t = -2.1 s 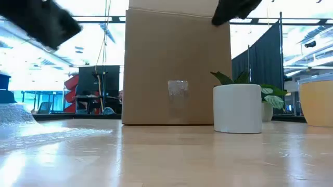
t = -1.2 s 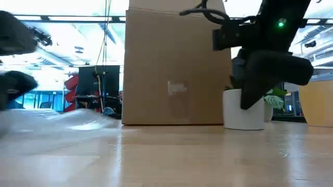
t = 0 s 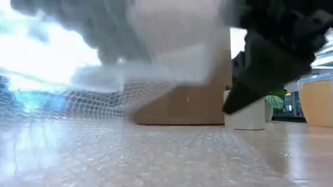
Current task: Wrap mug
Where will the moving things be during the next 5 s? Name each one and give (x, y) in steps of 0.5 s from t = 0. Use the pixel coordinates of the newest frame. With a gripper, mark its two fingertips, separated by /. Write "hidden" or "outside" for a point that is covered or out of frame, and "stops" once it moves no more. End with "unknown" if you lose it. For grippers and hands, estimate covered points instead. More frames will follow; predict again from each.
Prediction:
bubble wrap sheet: (127, 114) (94, 109) (106, 112) (137, 127) (151, 144) (150, 144) (146, 139) (146, 138) (160, 147) (165, 150) (166, 150)
left gripper: (107, 72)/(112, 70) (96, 40)/(101, 36) (95, 33)/(100, 31) (96, 41)/(85, 48) (107, 57)/(75, 79) (89, 62)/(72, 81) (26, 93)/(29, 95) (61, 36)/(65, 33) (89, 23)/(93, 20) (94, 30)/(99, 26) (97, 37)/(101, 32)
right gripper: (228, 114)/(223, 110) (216, 121)/(211, 115) (197, 136)/(193, 132) (254, 120)/(249, 116) (257, 112)/(251, 107) (247, 141)/(240, 136) (314, 130)/(309, 126) (313, 80)/(308, 77) (312, 51)/(306, 50) (317, 64)/(314, 61) (322, 86)/(323, 80)

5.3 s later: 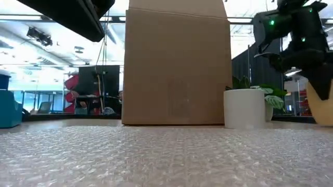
yellow and white mug: (326, 99) (312, 49) (256, 43) (190, 41) (187, 45) (196, 52) (199, 73) (200, 73) (169, 78) (157, 81) (157, 81)
left gripper: (98, 42)/(103, 36) (79, 75)/(85, 70) (54, 89)/(61, 84) (12, 85)/(19, 82) outside outside (0, 77)/(2, 74) (0, 78)/(6, 75) (2, 74)/(9, 70) (6, 78)/(15, 72) (12, 86)/(22, 80)
right gripper: (325, 100)/(329, 91) (314, 31)/(322, 23) (252, 9)/(266, 1) (189, 8)/(202, 0) (193, 23)/(200, 10) (213, 33)/(218, 18) (226, 71)/(221, 49) (215, 70)/(203, 39) (182, 29)/(168, 18) (210, 33)/(197, 30) (278, 67)/(269, 64)

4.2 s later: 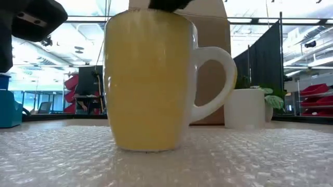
bubble wrap sheet: (166, 151) (166, 151) (166, 151) (167, 150) (175, 145) (188, 134) (178, 144) (172, 149) (172, 148) (179, 139) (193, 125)
left gripper: (3, 73)/(10, 68) (9, 81)/(18, 76) (14, 89)/(25, 84) (27, 117)/(39, 111) (45, 90)/(55, 87) (65, 2)/(72, 0) outside outside outside outside (160, 14)/(168, 10)
right gripper: (169, 12)/(153, 9) (237, 47)/(226, 43) (305, 81)/(298, 77) (322, 111)/(314, 108) (292, 107)/(281, 104) (230, 53)/(226, 49) (264, 81)/(260, 76) (286, 104)/(280, 99) (292, 121)/(282, 117) (280, 94)/(259, 86) (257, 38)/(221, 22)

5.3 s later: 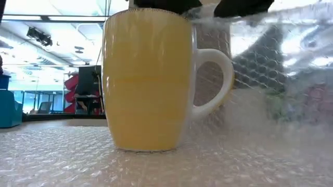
bubble wrap sheet: (195, 122) (195, 122) (195, 119) (195, 119) (195, 118) (195, 118) (195, 118) (195, 118) (195, 118) (195, 118) (191, 115)
left gripper: (180, 16)/(201, 6) (200, 35)/(207, 9) (208, 26)/(214, 20) (202, 25)/(208, 20) (199, 30)/(204, 25) (199, 34)/(203, 29) (196, 36)/(201, 31) (193, 38)/(198, 33) (190, 36)/(194, 31) (184, 30)/(189, 25) (177, 21)/(183, 16)
right gripper: (252, 26)/(214, 16) (250, 28)/(212, 21) (242, 21)/(235, 15) (274, 13)/(268, 9) outside outside outside outside outside outside outside

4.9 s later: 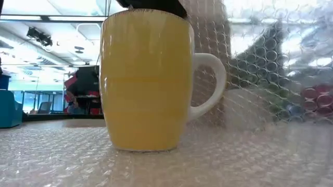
bubble wrap sheet: (195, 118) (173, 103) (152, 87) (129, 82) (117, 83) (111, 84) (104, 85) (98, 86) (102, 94) (116, 110) (116, 110)
yellow and white mug: (152, 81) (151, 80) (151, 80) (150, 80) (149, 79) (146, 81) (139, 82) (131, 83) (127, 83) (129, 85) (129, 85)
left gripper: (181, 21)/(186, 15) (164, 23)/(169, 18) (147, 24)/(152, 21) (139, 25)/(144, 22) (139, 26)/(145, 23) (140, 30)/(146, 26) (137, 33)/(144, 30) (131, 34)/(137, 31) (129, 32)/(136, 28) (123, 22)/(133, 18) (95, 15)/(111, 10)

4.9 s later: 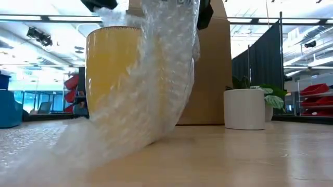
bubble wrap sheet: (116, 110) (116, 111) (113, 113) (113, 114) (114, 114) (114, 115) (114, 116) (115, 116) (116, 117) (168, 129) (175, 121)
yellow and white mug: (129, 85) (129, 85) (129, 85) (129, 86) (128, 86) (131, 86) (131, 86) (131, 86) (132, 86) (176, 88) (194, 89)
left gripper: (97, 12)/(114, 7) (89, 25)/(97, 21) (101, 35)/(92, 41) (110, 37)/(95, 48) (108, 35)/(96, 44) outside outside outside (87, 92)/(77, 91) (144, 76)/(141, 89) (163, 71)/(159, 85)
right gripper: outside outside (143, 8)/(148, 6) (134, 17)/(139, 16) (118, 31)/(123, 32) (128, 36)/(133, 38) (132, 39)/(137, 41) (134, 42)/(140, 43) (136, 44)/(143, 46) (176, 59)/(182, 59) (193, 63)/(199, 63)

